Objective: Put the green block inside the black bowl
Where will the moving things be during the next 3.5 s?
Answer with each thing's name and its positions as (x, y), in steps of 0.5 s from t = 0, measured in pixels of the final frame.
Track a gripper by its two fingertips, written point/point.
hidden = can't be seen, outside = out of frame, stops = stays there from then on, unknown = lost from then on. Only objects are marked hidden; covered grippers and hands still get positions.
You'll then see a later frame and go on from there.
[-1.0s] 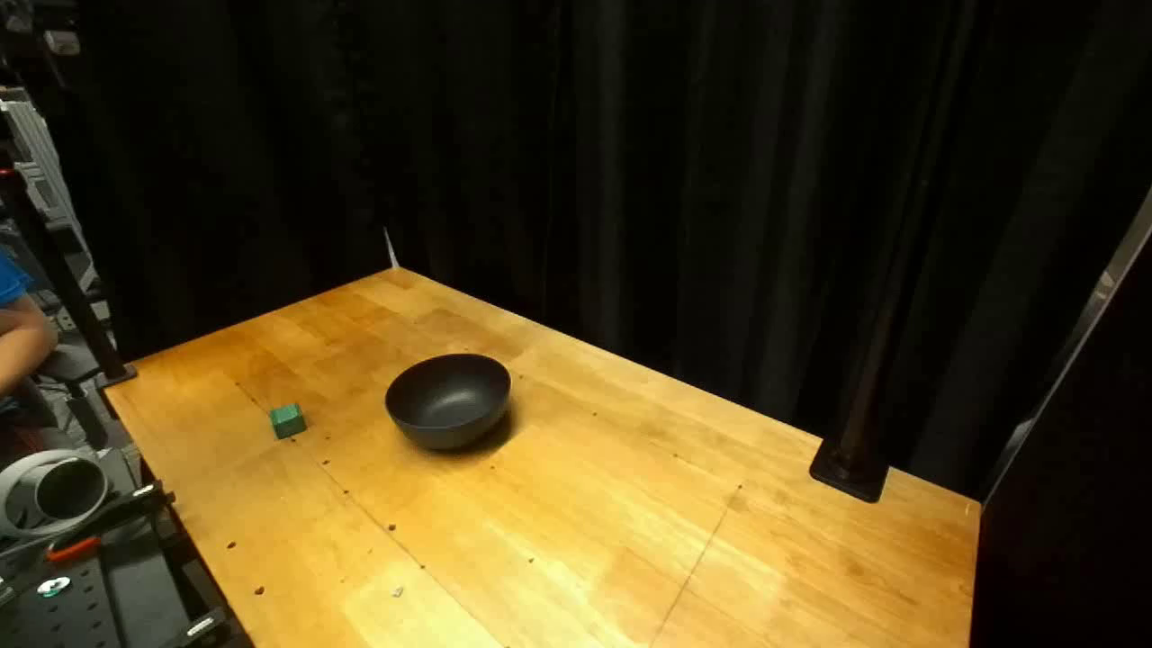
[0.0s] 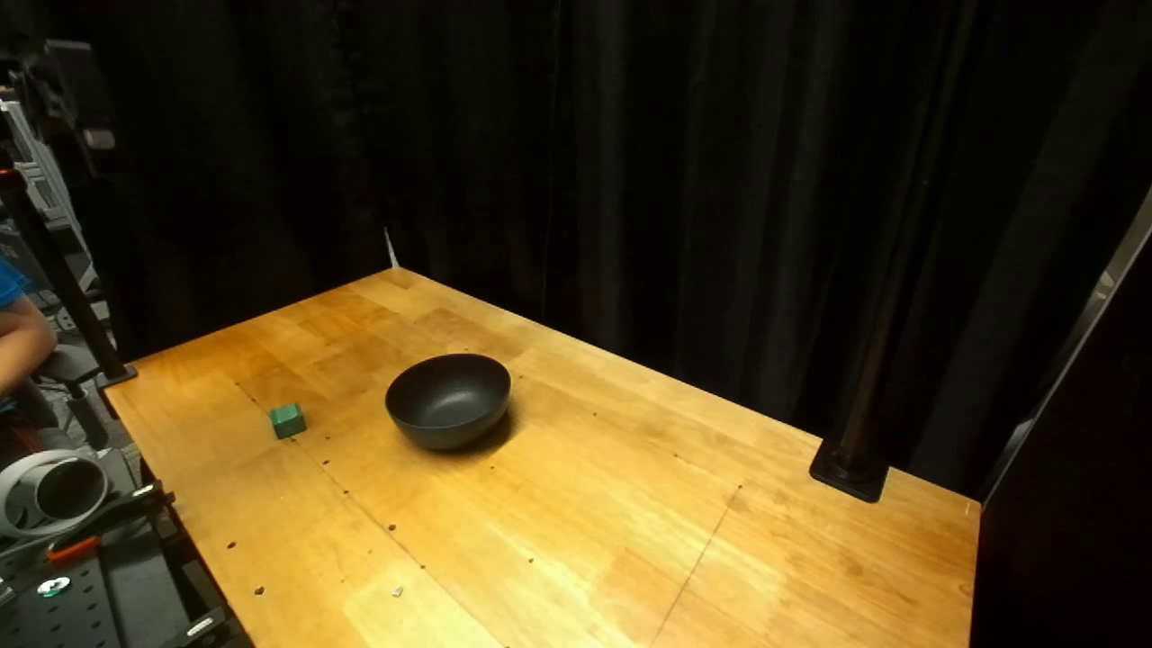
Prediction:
green block: (288, 421) (288, 421) (288, 421) (288, 421) (288, 421) (302, 408) (358, 339) (421, 403)
robot gripper: (108, 173)/(68, 173) (165, 284)/(131, 274) (221, 396)/(193, 374) (266, 415)/(242, 396) (293, 434)/(281, 419) (306, 415)/(297, 404) (353, 336)/(346, 324) (394, 329)/(374, 315)

